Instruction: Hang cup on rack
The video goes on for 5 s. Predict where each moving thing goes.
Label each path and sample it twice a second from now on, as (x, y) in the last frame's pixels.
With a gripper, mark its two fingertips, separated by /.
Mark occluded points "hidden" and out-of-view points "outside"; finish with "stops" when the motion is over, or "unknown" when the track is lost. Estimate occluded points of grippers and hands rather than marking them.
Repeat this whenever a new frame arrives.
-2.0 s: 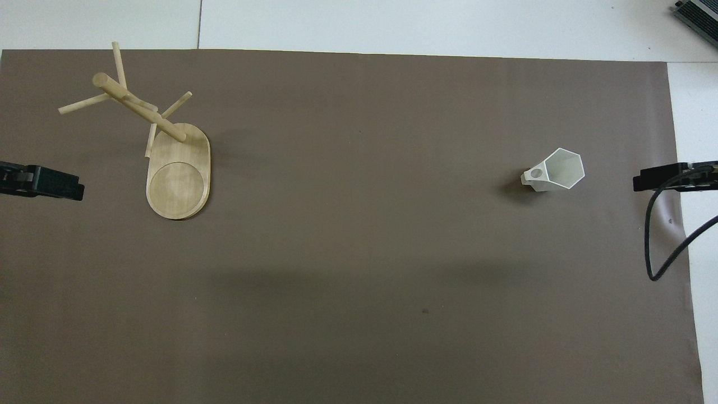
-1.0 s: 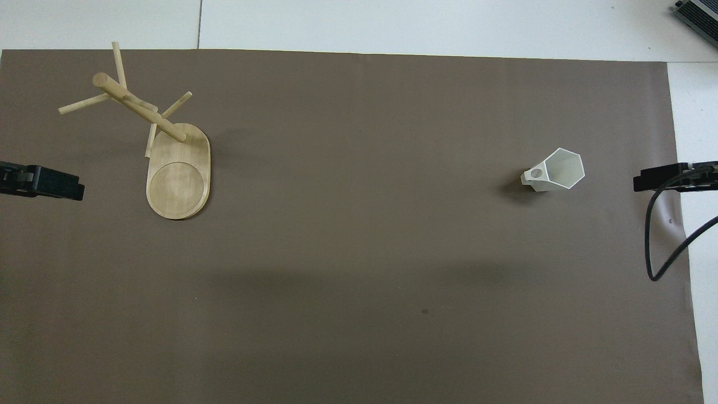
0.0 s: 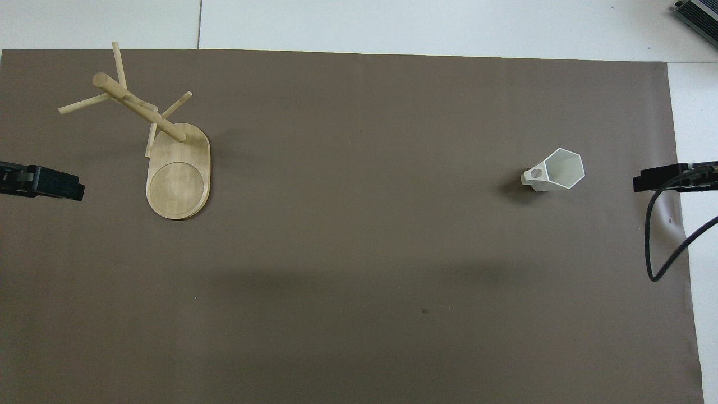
robot's right gripper: (697, 184)/(638, 184) (690, 166)/(632, 167) (667, 154)/(613, 154) (640, 148)/(591, 148) (616, 152)/(572, 151) (605, 158)/(563, 158) (602, 164)/(560, 163) (599, 169)/(558, 168) (593, 170)/(563, 169) (582, 170)/(571, 169) (578, 168)/(576, 168)

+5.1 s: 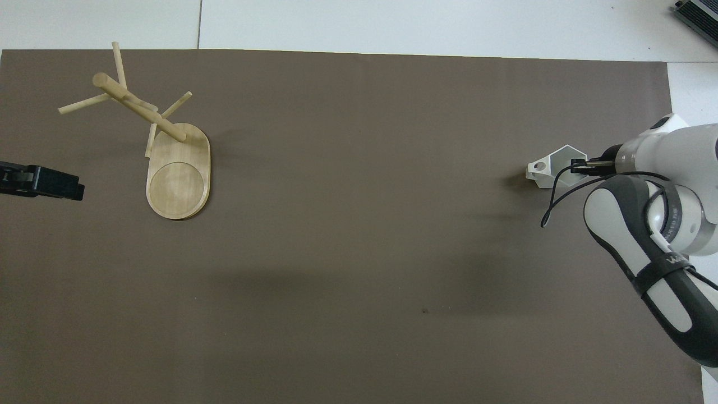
white faceted cup: (559, 167) (562, 165) (573, 157) (586, 151) (600, 151) (610, 163) (617, 184) (594, 186) (542, 181) (438, 160) (366, 165)
robot's left gripper: (74, 192)/(8, 187) (74, 192)/(8, 187) (74, 196)/(9, 192) (79, 216)/(14, 215) (99, 244)/(34, 257) (139, 246)/(87, 283) (171, 218)/(142, 275) (203, 171)/(202, 232) (226, 155)/(235, 213) (249, 150)/(265, 203) (271, 156)/(284, 212)
robot's right gripper: (578, 169)/(576, 169) (582, 167)/(580, 167) (594, 158)/(592, 158) (610, 152)/(608, 152) (631, 150)/(629, 150) (644, 160)/(642, 159) (651, 184)/(649, 184) (624, 188)/(621, 188) (572, 182)/(570, 181) (467, 165)/(465, 165) (395, 173)/(393, 173)

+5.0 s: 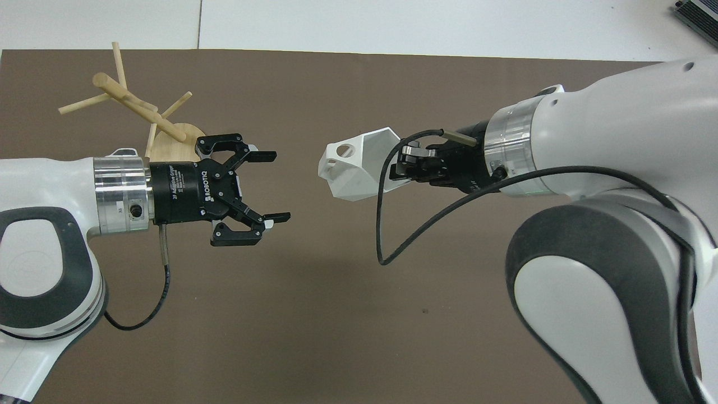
white faceted cup: (365, 165) (321, 185) (313, 187) (311, 187) (304, 186) (305, 191) (295, 194) (252, 180) (217, 167) (203, 145) (197, 130)
robot's left gripper: (273, 157)/(285, 213) (295, 166)/(305, 223) (297, 169)/(307, 225) (301, 175)/(309, 219) (295, 175)/(302, 219) (294, 181)/(301, 224) (282, 185)/(289, 226) (241, 182)/(252, 219) (199, 171)/(216, 201) (183, 153)/(208, 176) (179, 141)/(207, 160)
robot's right gripper: (393, 174)/(391, 173) (356, 193)/(354, 192) (345, 197)/(343, 196) (345, 196)/(343, 195) (348, 199)/(334, 194) (370, 201)/(328, 185) (384, 197)/(334, 181) (392, 192)/(343, 176) (421, 173)/(374, 159) (468, 148)/(425, 135) (552, 144)/(506, 131)

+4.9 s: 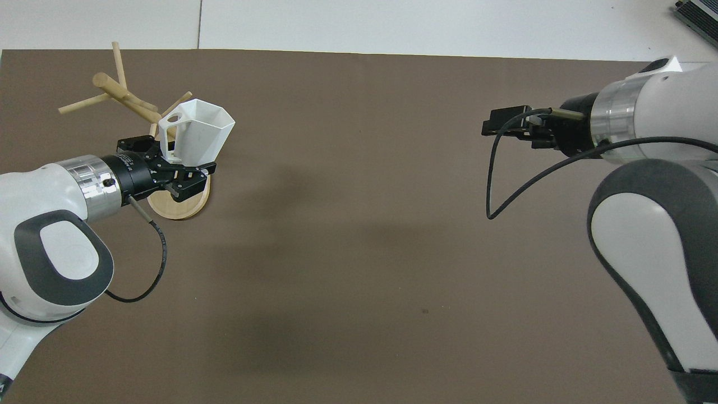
white faceted cup: (199, 132) (191, 122) (194, 113) (183, 106) (180, 105) (176, 104) (170, 102) (166, 105) (161, 109) (158, 110) (147, 108)
robot's left gripper: (181, 144)/(209, 164) (174, 135)/(203, 152) (177, 126)/(208, 143) (169, 121)/(201, 134) (169, 122)/(200, 132) (165, 120)/(197, 129) (161, 119)/(193, 127) (159, 121)/(191, 126) (142, 121)/(183, 126) (128, 122)/(169, 126) (108, 125)/(148, 128)
robot's right gripper: (531, 141)/(485, 128) (598, 142)/(552, 134) (639, 149)/(589, 149) (663, 163)/(609, 165) (674, 173)/(618, 175) (688, 172)/(630, 173) (702, 181)/(641, 182) (704, 186)/(643, 188) (704, 187)/(642, 185) (697, 183)/(637, 181) (693, 175)/(633, 173)

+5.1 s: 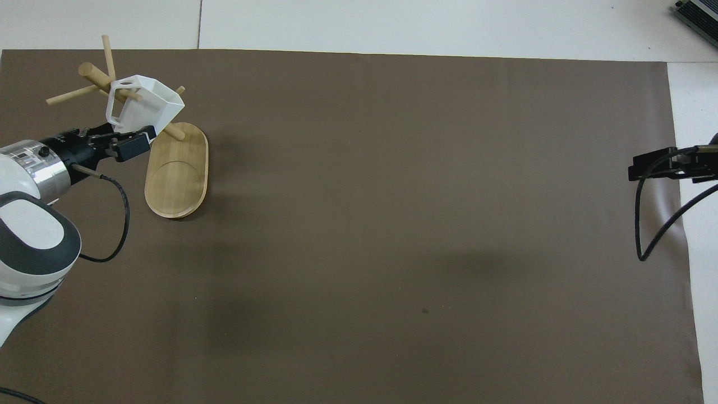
white faceted cup: (145, 108) (154, 112) (160, 110) stops
robot's left gripper: (106, 126)/(146, 128) (114, 126)/(154, 131) (134, 126)/(174, 133) (122, 134)/(164, 143) (87, 155)/(131, 174) (75, 146)/(112, 187) (72, 154)/(78, 209) (90, 170)/(50, 206) (77, 203)/(18, 209) (82, 204)/(21, 206) (69, 194)/(4, 195)

